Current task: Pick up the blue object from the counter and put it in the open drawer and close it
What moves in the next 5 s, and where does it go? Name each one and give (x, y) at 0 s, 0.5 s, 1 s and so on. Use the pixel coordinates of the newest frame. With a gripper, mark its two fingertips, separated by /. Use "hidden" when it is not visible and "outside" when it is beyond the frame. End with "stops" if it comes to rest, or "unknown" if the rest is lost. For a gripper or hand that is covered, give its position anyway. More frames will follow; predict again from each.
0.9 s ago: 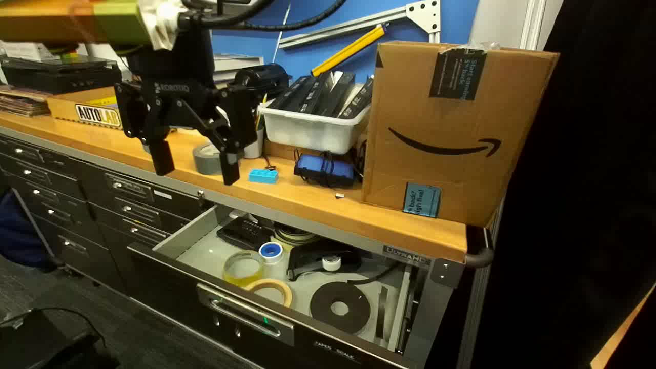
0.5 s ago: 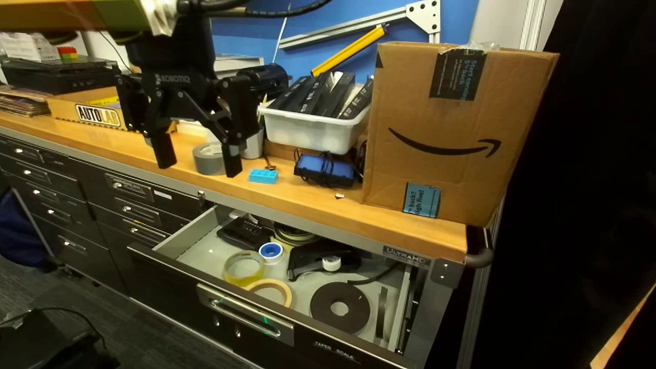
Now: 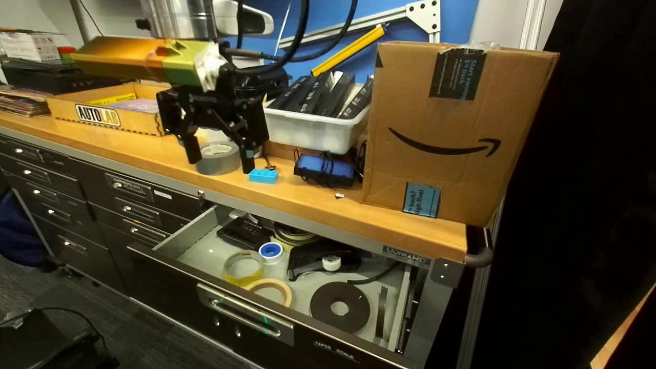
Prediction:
blue toy brick: (263, 176) (263, 176) (263, 176) (264, 176) (266, 176) (262, 205) (246, 275) hidden (269, 288) (275, 279) hidden
black drawer with metal handle: (281, 283) (281, 283) (281, 283) (281, 283) (281, 283) (281, 283) (281, 283) (281, 283) (284, 280) (299, 266) (316, 252)
gripper: (249, 171)/(198, 163) (267, 168)/(228, 165) (279, 175)/(245, 173) (283, 185)/(251, 182) (281, 183)/(257, 180) (278, 212)/(251, 208) (260, 265)/(228, 254) (255, 309)/(210, 294) (241, 336)/(198, 324) (261, 284)/(229, 279) (284, 235)/(262, 233)

